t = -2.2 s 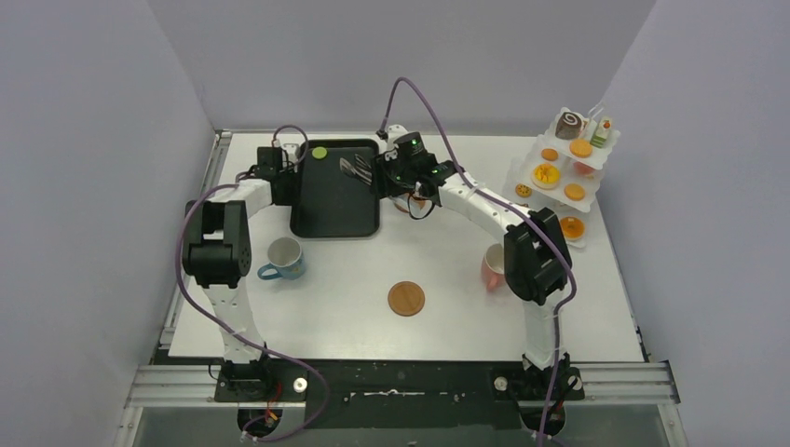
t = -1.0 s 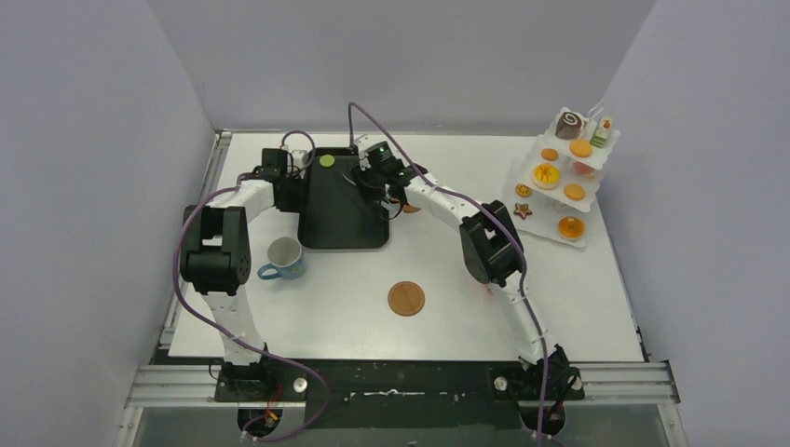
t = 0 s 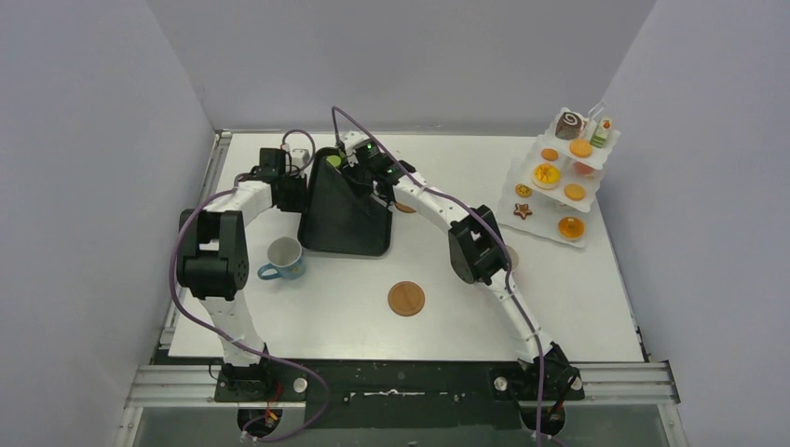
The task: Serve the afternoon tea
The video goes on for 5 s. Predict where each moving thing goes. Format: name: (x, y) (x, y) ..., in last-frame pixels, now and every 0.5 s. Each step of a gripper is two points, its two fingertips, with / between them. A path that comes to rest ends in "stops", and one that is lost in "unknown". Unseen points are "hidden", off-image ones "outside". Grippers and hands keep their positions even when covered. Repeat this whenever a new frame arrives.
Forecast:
green macaron: (333, 161) (332, 161) (331, 163) (346, 160) (360, 158) (392, 153) hidden hidden hidden hidden hidden
metal tongs: (364, 190) (364, 190) (363, 191) (377, 189) (391, 187) (422, 192) (472, 211) (511, 231) (531, 242) (539, 242) (542, 239)
robot's left gripper: (306, 209)/(308, 209) (307, 210)/(308, 210) (307, 211)/(308, 211) (301, 210)/(307, 210) (287, 196)/(317, 194) (280, 168)/(313, 167) (311, 201)/(345, 209) (300, 208)/(335, 215) (307, 222)/(341, 230) (307, 224)/(341, 236) (300, 221)/(334, 235)
robot's right gripper: (355, 189)/(367, 180) (357, 194)/(368, 186) (353, 195)/(364, 187) (356, 193)/(366, 185) (373, 189)/(385, 182) (410, 193)/(424, 186) (464, 205)/(481, 201) (508, 230)/(525, 229) (522, 242)/(540, 242) (527, 244)/(544, 247) (531, 241)/(551, 245)

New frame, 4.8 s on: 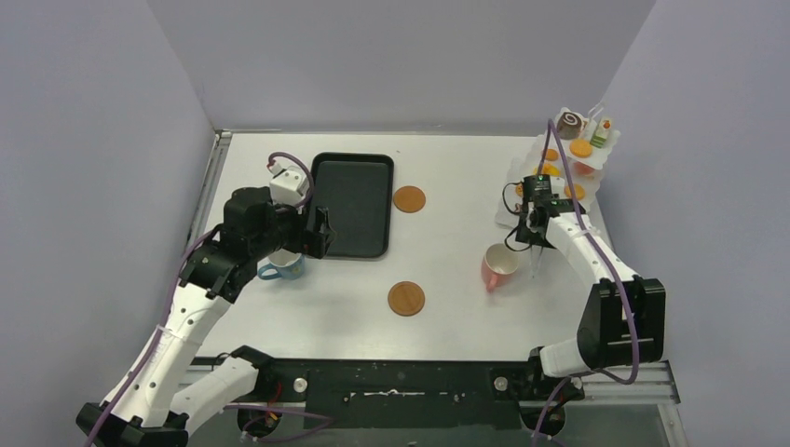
metal tongs: (539, 240) (545, 238) (536, 236) (497, 227) (434, 218) (380, 217) (362, 221) stops
robot's left gripper: (300, 221)/(335, 234) (299, 222)/(334, 236) (295, 222)/(331, 236) (284, 223)/(322, 234) (265, 227)/(305, 235) (251, 229)/(293, 235) stops
robot's right gripper: (530, 242)/(546, 244) (532, 241)/(550, 245) (526, 242)/(545, 245) (488, 231)/(506, 232) (421, 212)/(439, 211) (364, 209)/(382, 207) (352, 214)/(369, 214) (350, 216)/(369, 218) (349, 225)/(373, 227) (352, 214)/(391, 213) (412, 229)/(454, 229)

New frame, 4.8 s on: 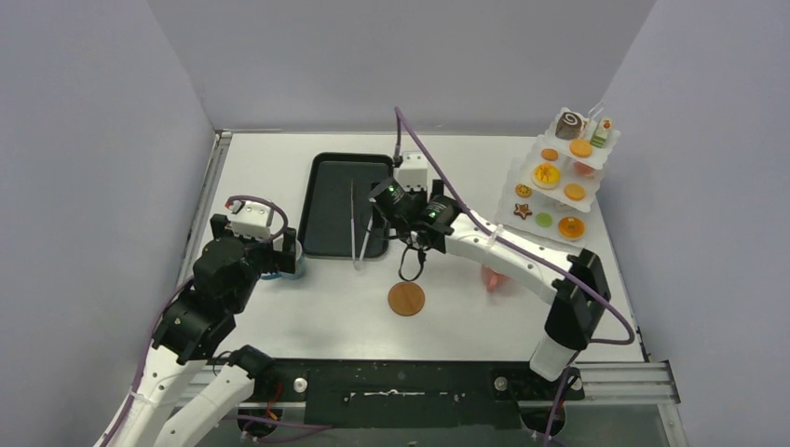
pink mug: (499, 265) hidden hidden hidden hidden hidden (480, 248) (445, 219) (421, 196) (412, 188) (416, 187)
robot's left gripper: (251, 228)/(293, 237) (253, 228)/(295, 237) (263, 229)/(305, 240) stops
robot's right gripper: (385, 213)/(427, 211) (449, 251)/(490, 259) (488, 279)/(510, 285) (483, 274)/(502, 279) (485, 281)/(498, 284) (486, 279)/(493, 279) (475, 271)/(481, 271) (441, 241)/(447, 241) (417, 214)/(423, 214) (409, 205)/(414, 205) (413, 204)/(419, 204)

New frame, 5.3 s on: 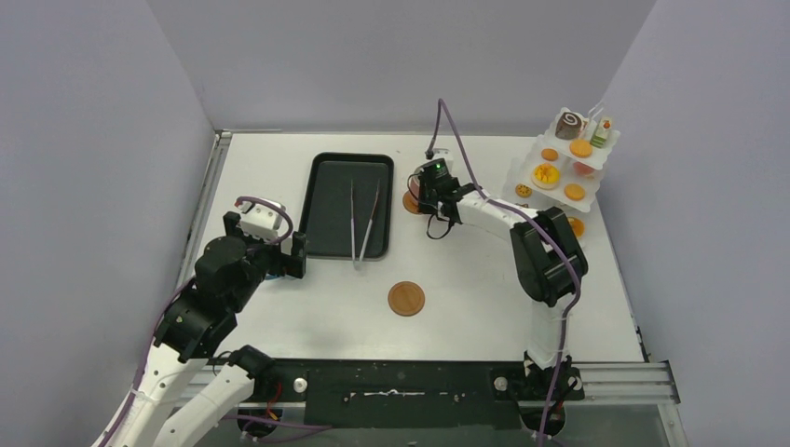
pink mug: (423, 188) (451, 188) (462, 188) stops
round wooden coaster: (418, 201) (446, 200) (457, 200) (459, 200) (459, 200) (459, 200) hidden (459, 200) stops
round wooden coaster: (406, 299) (406, 299) (406, 299) (406, 299) (406, 299) (406, 299) (406, 299) (406, 299) (406, 299) (412, 295) (430, 284)
robot's right gripper: (422, 205)/(428, 205) (446, 206)/(452, 206) (458, 204)/(464, 205) (457, 205)/(463, 206) (453, 210)/(471, 212) (450, 200)/(475, 202) (426, 245)/(429, 245) (397, 289)/(400, 288) (405, 291)/(407, 291) (417, 289)/(419, 289) (443, 276)/(446, 276)

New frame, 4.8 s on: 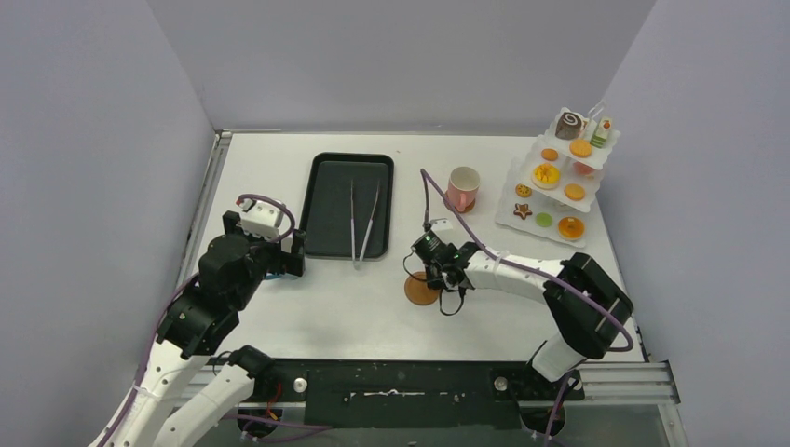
blue mug: (284, 258) (284, 258) (284, 258) (284, 258) (284, 258) (284, 258) (289, 263) (300, 265) (295, 264) (299, 272) (305, 281)
round wooden coaster: (422, 289) (444, 276) (466, 263) (472, 259) stops
robot's left gripper: (264, 228)/(305, 240) (265, 228)/(306, 240) (269, 232)/(309, 241) (251, 239)/(290, 236) (255, 249)/(291, 240) (263, 260)/(296, 248) (274, 273)/(304, 256) (284, 279)/(299, 269) (285, 272)/(287, 271) (288, 273)/(289, 272) (294, 293)/(297, 290)
robot's right gripper: (435, 281)/(438, 280) (460, 269)/(463, 269) (484, 260)/(487, 260) (473, 250)/(490, 252) (451, 237)/(486, 240) (449, 235)/(484, 238) (450, 234)/(485, 237) (443, 239)/(478, 241) (438, 242)/(474, 243) (426, 249)/(462, 247) (426, 250)/(462, 248)

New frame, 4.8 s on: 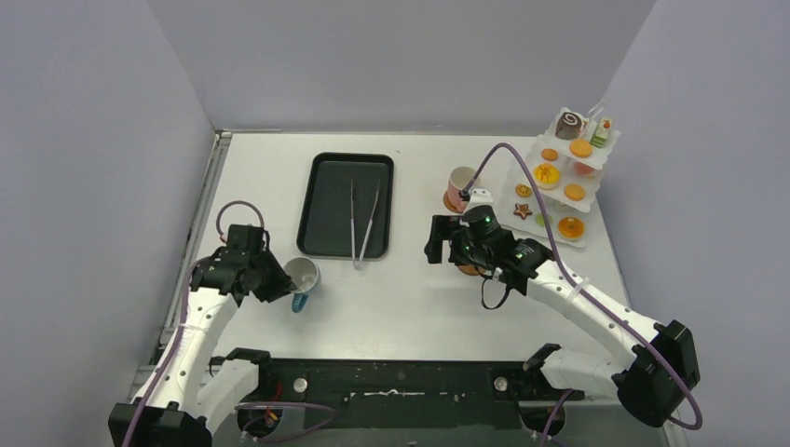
blue mug: (302, 279) (310, 285) (307, 285) (307, 285) (307, 285) hidden hidden hidden hidden (316, 278) (351, 270)
robot's left gripper: (291, 289)/(294, 287) (297, 296)/(302, 290) (291, 291)/(300, 281) (257, 243)/(290, 228) (201, 212)/(248, 199) (171, 219)/(222, 204) (172, 222)/(223, 207) (179, 221)/(229, 208) (187, 221)/(235, 208) (195, 221)/(243, 209) (229, 215)/(274, 212)
robot's right gripper: (425, 250)/(462, 248) (424, 250)/(461, 248) (422, 251)/(460, 251) (366, 270)/(404, 264) (299, 302)/(335, 287) (296, 314)/(328, 297) (315, 306)/(336, 295) (315, 302)/(331, 293) (319, 301)/(326, 297) (328, 300)/(334, 296) (353, 293)/(360, 289)

